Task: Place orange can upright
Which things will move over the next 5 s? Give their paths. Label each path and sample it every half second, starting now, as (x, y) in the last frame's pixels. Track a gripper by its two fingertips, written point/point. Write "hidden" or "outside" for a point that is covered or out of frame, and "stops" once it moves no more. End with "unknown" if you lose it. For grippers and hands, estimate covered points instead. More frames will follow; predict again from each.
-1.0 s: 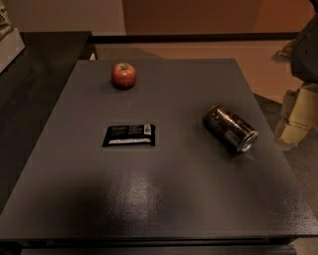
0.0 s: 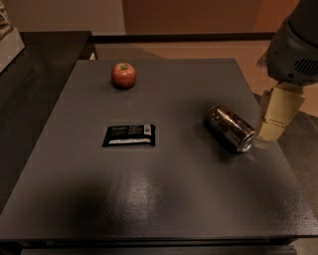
orange can: (231, 128) (231, 128) (231, 128) (231, 128) (231, 128) (231, 128) (231, 128) (225, 119) (216, 107) (206, 107) (196, 110)
robot gripper: (259, 144)/(260, 63) (235, 137)/(255, 71) (223, 127)/(260, 80) (213, 129)/(265, 92) (203, 131)/(270, 104) (199, 137)/(257, 113) (207, 139)/(243, 118) (204, 127)/(230, 107) (196, 114)/(215, 97) (187, 113)/(202, 95) (179, 114)/(195, 95)

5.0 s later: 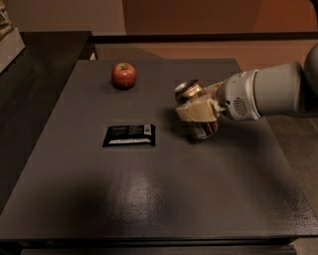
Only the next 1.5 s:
orange can: (196, 110) (201, 110) (207, 111) (210, 117)
robot gripper: (179, 114)/(195, 95) (186, 113)/(200, 94) (193, 117)/(206, 96) (197, 123)/(209, 102)

